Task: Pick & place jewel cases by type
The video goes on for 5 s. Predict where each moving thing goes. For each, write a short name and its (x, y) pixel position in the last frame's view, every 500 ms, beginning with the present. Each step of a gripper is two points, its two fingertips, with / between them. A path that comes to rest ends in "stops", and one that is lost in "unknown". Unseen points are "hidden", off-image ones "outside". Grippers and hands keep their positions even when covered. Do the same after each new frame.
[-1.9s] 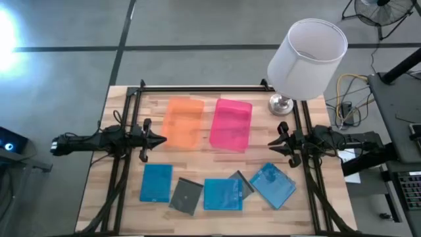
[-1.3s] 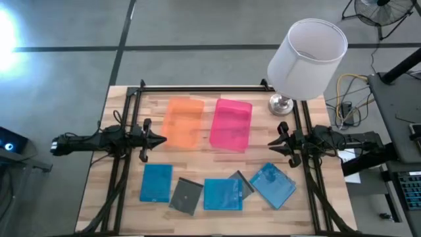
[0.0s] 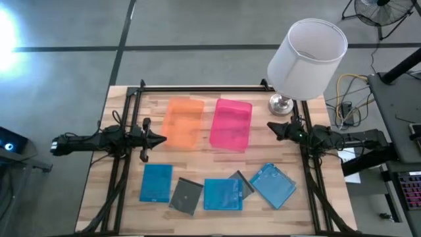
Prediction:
robot's left gripper: (167, 140)/(167, 140) (157, 123)/(157, 123) (155, 118)/(155, 118) (156, 113)/(156, 113) (172, 138)/(172, 138) (171, 155)/(173, 158) (176, 164)/(178, 167) (191, 175)/(193, 178) (194, 181)/(195, 185) (197, 184)/(199, 188) (197, 187)/(198, 191)
robot's right gripper: (268, 123)/(267, 124) (263, 124)/(263, 125) (255, 142)/(255, 143) (254, 156)/(256, 158) (260, 170)/(264, 170) (253, 191)/(260, 190) (240, 206)/(247, 206) (240, 209)/(247, 208) (237, 205)/(243, 206) (234, 214)/(241, 214) (228, 211)/(234, 211)

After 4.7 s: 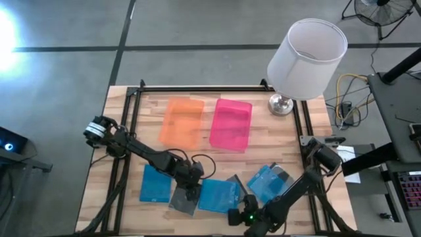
blue disc case: (219, 196) (219, 196) (216, 196) (216, 196) (216, 196) (217, 197) (219, 202) (219, 206) (217, 208) stops
robot's left gripper: (198, 185)/(199, 189) (197, 187)/(199, 191) (200, 186)/(202, 191) (201, 187)/(203, 191) (206, 186)/(207, 190) (196, 175)/(198, 180) (205, 184)/(206, 188) (205, 185)/(207, 189) (200, 182)/(202, 186) (197, 189)/(198, 193) (203, 191)/(204, 195)
robot's right gripper: (229, 215)/(236, 215) (228, 209)/(235, 209) (229, 209)/(233, 209) (232, 214)/(237, 214) (230, 212)/(237, 211) (230, 211)/(237, 211) (229, 213)/(235, 213) (231, 218)/(235, 218) (238, 217)/(240, 216) (231, 213)/(238, 212) (225, 214)/(230, 213)

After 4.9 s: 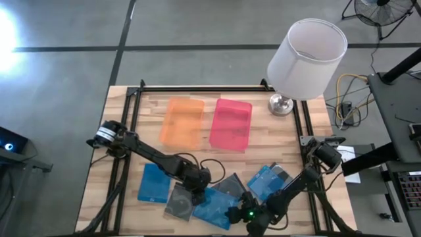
blue disc case: (216, 209) (215, 211) (214, 210) (217, 195) (224, 161) (238, 120) (232, 125) (228, 129) stops
robot's left gripper: (203, 190)/(204, 195) (205, 192)/(207, 196) (207, 193)/(209, 197) (211, 178)/(212, 183) (195, 137)/(198, 141) (178, 123)/(180, 129) (173, 120)/(175, 125) (173, 123)/(175, 128) (160, 140)/(162, 145) (152, 170)/(155, 173) (135, 169)/(139, 172)
robot's right gripper: (225, 213)/(230, 213) (222, 216)/(226, 215) (223, 217)/(226, 217) (228, 213)/(229, 213) (228, 170)/(228, 170) (237, 128)/(238, 129) (231, 122)/(232, 123) (216, 140)/(224, 143) (231, 179)/(238, 173) (219, 179)/(225, 173) (224, 177)/(230, 171)

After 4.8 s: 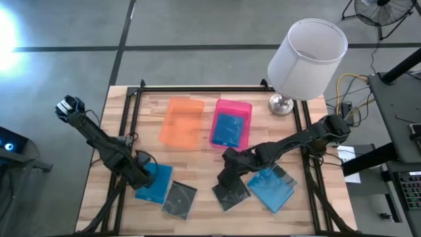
black CD jewel case: (231, 192) (231, 192) (231, 192) (231, 192) (231, 192) (228, 191) (223, 189) (219, 185) (221, 179) (218, 177) (216, 177)
robot's left gripper: (143, 175)/(147, 177) (145, 173)/(149, 176) (189, 162)/(191, 165) (202, 181)/(204, 185) (213, 198)/(216, 201) (213, 197)/(216, 201) (210, 198)/(212, 201) (209, 198)/(212, 202) (210, 196)/(212, 200) (206, 191)/(208, 195) (197, 164)/(200, 167)
robot's right gripper: (221, 177)/(227, 171) (227, 188)/(233, 182) (240, 209)/(248, 207) (239, 208)/(247, 206) (245, 198)/(253, 195) (238, 195)/(245, 192) (232, 194)/(238, 189) (220, 194)/(225, 190) (223, 191)/(229, 188) (220, 182)/(224, 182) (225, 190)/(230, 189)

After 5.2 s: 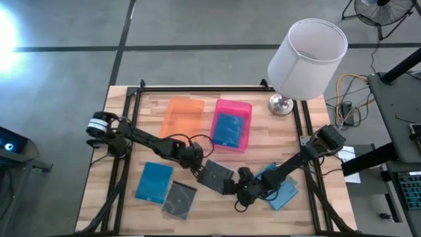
black CD jewel case: (216, 177) (216, 177) (214, 176) (214, 175) (214, 174) (214, 174) (212, 178) (209, 183) (207, 182) (200, 175) (192, 168)
robot's left gripper: (198, 164)/(201, 166) (204, 171)/(206, 174) (200, 171)/(202, 174) (200, 171)/(203, 174) (201, 171)/(203, 174) (200, 172)/(203, 175) (199, 173)/(201, 176) (199, 173)/(202, 176) (199, 173)/(202, 177) (194, 167)/(197, 171) (179, 158)/(181, 162)
robot's right gripper: (225, 189)/(231, 189) (222, 182)/(228, 184) (217, 181)/(222, 180) (217, 183)/(223, 181) (230, 175)/(237, 174) (226, 178)/(232, 175) (221, 183)/(226, 179) (214, 188)/(218, 184) (211, 188)/(215, 183) (205, 178)/(209, 173) (205, 171)/(211, 168)

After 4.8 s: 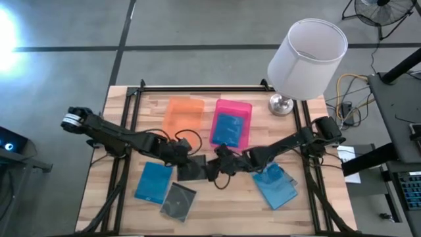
black CD jewel case: (192, 168) (192, 168) (192, 168) (191, 167) (190, 166) (181, 163) (182, 161) (184, 157) (185, 153) (185, 153) (187, 138)
robot's left gripper: (189, 161)/(192, 164) (170, 160)/(173, 164) (169, 162)/(172, 166) (172, 162)/(174, 166) (172, 164)/(174, 167) (174, 165)/(176, 169) (181, 166)/(184, 169) (186, 161)/(189, 164) (189, 161)/(192, 164) (190, 163)/(193, 166) (181, 162)/(183, 165)
robot's right gripper: (202, 169)/(207, 165) (210, 172)/(217, 169) (203, 180)/(209, 179) (200, 177)/(207, 176) (196, 177)/(202, 175) (189, 167)/(194, 165) (187, 161)/(192, 159) (186, 153)/(191, 150) (192, 156)/(197, 152) (195, 150)/(196, 150) (195, 145)/(195, 144)

